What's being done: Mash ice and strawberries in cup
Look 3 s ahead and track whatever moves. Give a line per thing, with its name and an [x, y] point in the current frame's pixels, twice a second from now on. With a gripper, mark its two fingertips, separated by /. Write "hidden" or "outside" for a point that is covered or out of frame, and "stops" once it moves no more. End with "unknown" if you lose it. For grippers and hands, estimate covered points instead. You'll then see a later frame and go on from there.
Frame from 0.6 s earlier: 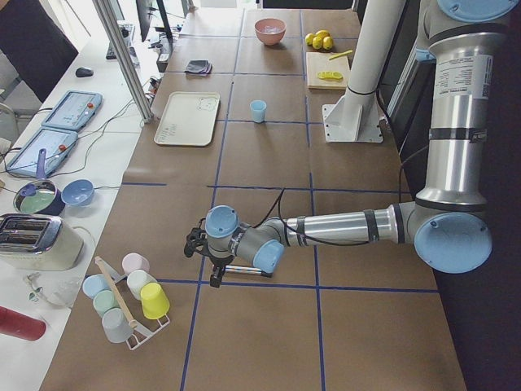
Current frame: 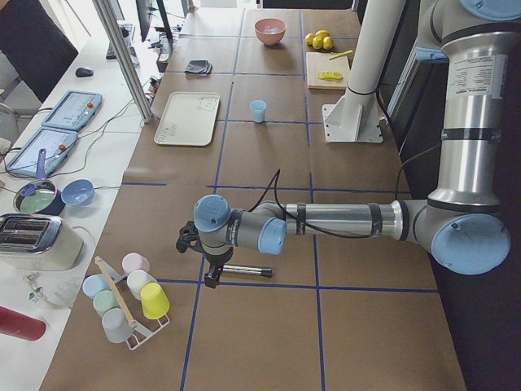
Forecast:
robot's left gripper: [217, 282]/[228, 256] [227, 289]/[237, 260] [231, 294]/[238, 263] [227, 291]/[233, 261] [227, 288]/[233, 259] [227, 293]/[233, 264] [227, 295]/[233, 265]

